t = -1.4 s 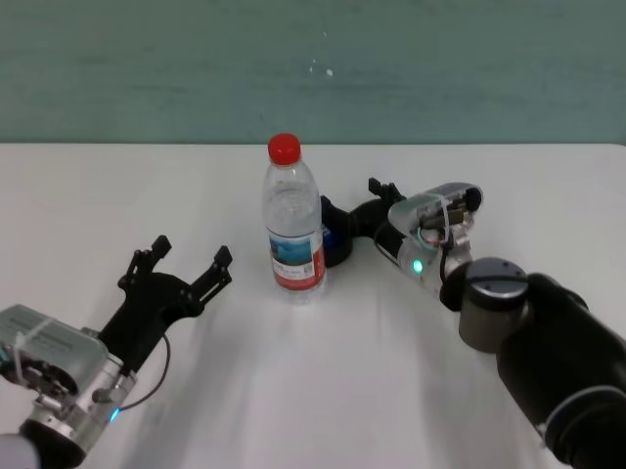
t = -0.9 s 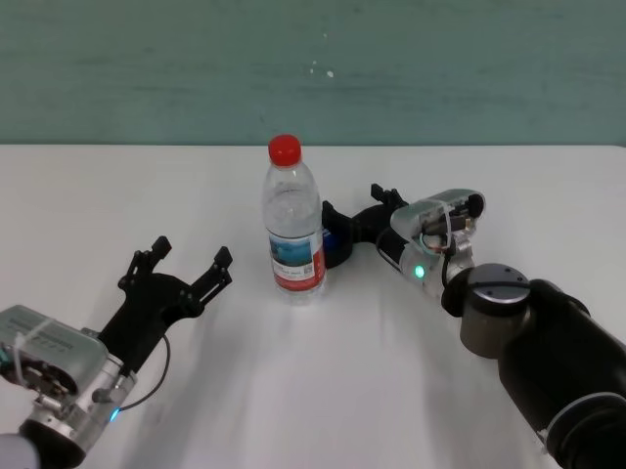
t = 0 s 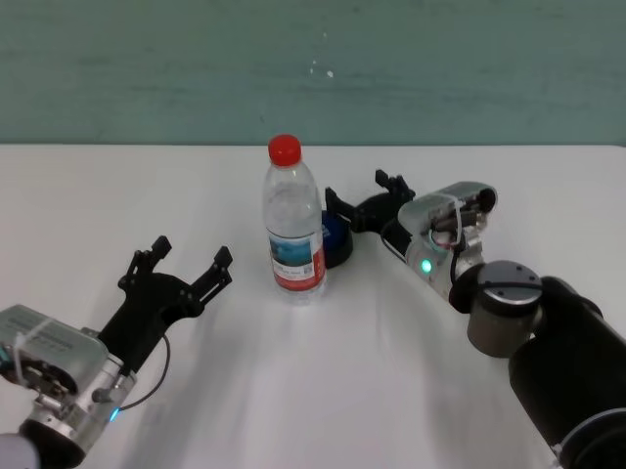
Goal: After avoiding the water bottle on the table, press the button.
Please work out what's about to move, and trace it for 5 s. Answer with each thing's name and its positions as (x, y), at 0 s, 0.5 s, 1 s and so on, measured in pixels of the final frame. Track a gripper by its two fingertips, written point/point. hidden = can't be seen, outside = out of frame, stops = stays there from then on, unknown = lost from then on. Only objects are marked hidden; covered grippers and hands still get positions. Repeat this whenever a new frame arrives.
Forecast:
robot's right gripper: (325, 186)/(373, 171) (334, 176)/(384, 160) (346, 175)/(398, 159) (347, 181)/(402, 164) (342, 195)/(399, 176) (337, 213)/(395, 193) (336, 224)/(395, 203) (333, 231)/(392, 210) (328, 237)/(387, 216) (324, 242)/(384, 221) (321, 247)/(382, 226)

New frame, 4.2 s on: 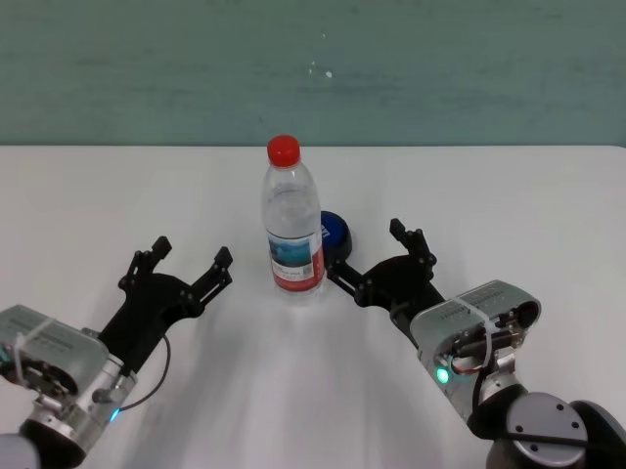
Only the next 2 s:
robot's right gripper: (326, 239)/(386, 218) (323, 244)/(383, 223) (320, 248)/(380, 228) (317, 253)/(377, 233) (316, 256)/(377, 236)

